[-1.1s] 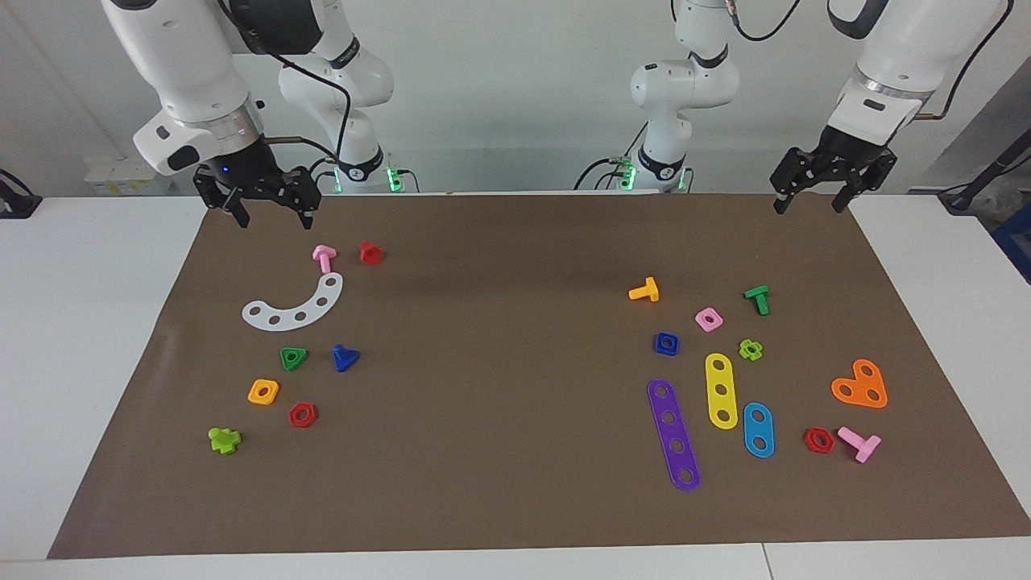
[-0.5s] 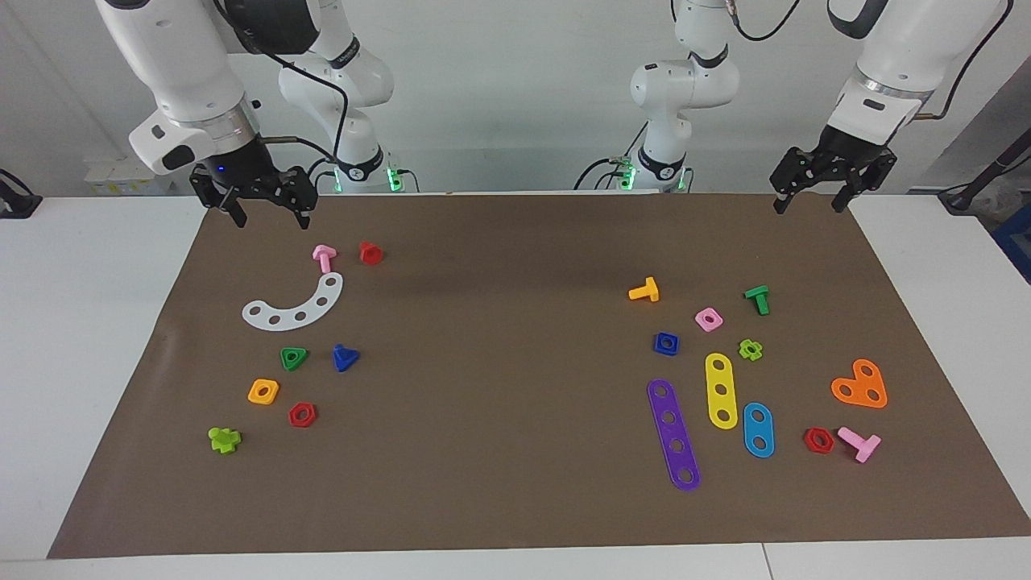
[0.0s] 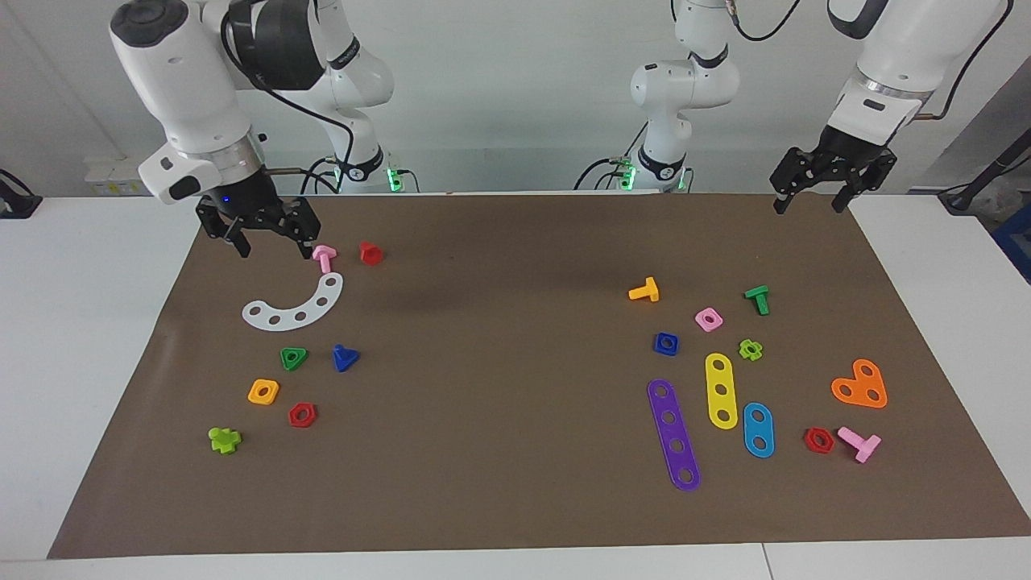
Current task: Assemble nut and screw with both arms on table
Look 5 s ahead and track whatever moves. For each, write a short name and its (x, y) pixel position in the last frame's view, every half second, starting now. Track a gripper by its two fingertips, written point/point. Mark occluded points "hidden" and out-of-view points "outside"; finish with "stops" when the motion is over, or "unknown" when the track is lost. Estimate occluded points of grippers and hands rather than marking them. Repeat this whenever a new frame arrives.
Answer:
blue triangular-head screw: (345, 358) (345, 358) (345, 358) (345, 358) (345, 358) (366, 355) (431, 345) (503, 331) (528, 332) stops
robot's left gripper: (782, 209)/(837, 207) (782, 209)/(837, 207) (779, 209)/(834, 207) (770, 208)/(825, 208) (746, 248)/(798, 249) (697, 322)/(743, 326) (666, 343)/(705, 350) (656, 349)/(690, 358) (650, 343)/(683, 354) stops
robot's right gripper: (248, 253)/(306, 255) (274, 334)/(325, 335) (308, 359)/(352, 359) (321, 357)/(360, 356) (330, 357)/(354, 357) (345, 357)/(354, 357) (424, 343)/(433, 344) (502, 329)/(511, 330) (523, 328)/(533, 330) (508, 326)/(543, 331) (429, 304)/(478, 316)

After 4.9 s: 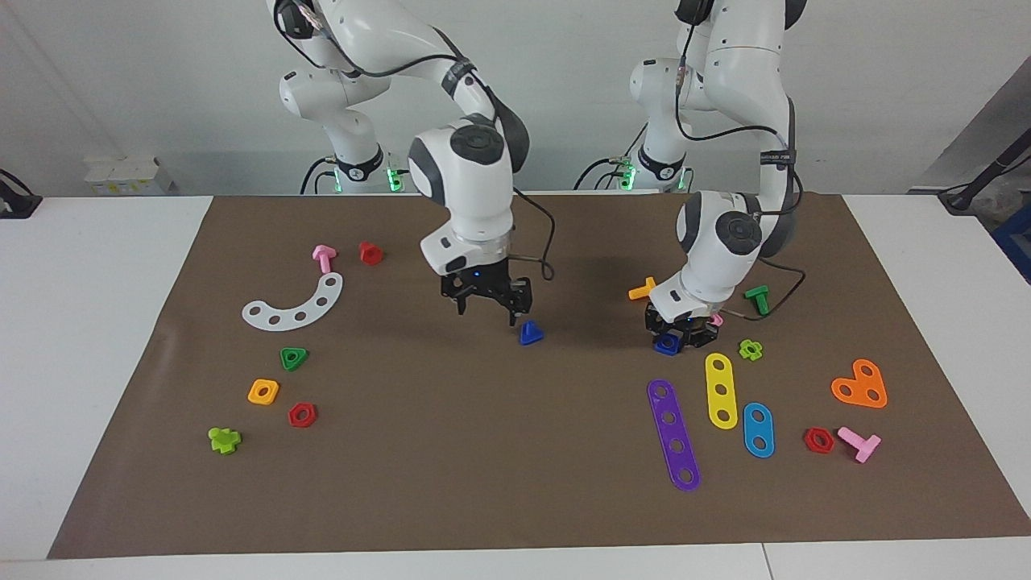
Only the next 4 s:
blue square nut: (667, 343) (619, 337) (540, 317) (532, 319) (532, 323) stops
robot's left gripper: (657, 341)/(677, 349) (614, 339)/(635, 341) (523, 317)/(545, 320) (516, 322)/(537, 325) (522, 323)/(543, 325) (521, 327)/(541, 329) (533, 325)/(578, 326) (707, 289)/(756, 292) (767, 246)/(818, 245)
robot's right gripper: (463, 312)/(510, 323) (328, 277)/(378, 289) (248, 255)/(301, 265) (222, 236)/(278, 247) (230, 223)/(287, 231) (240, 224)/(297, 230) stops

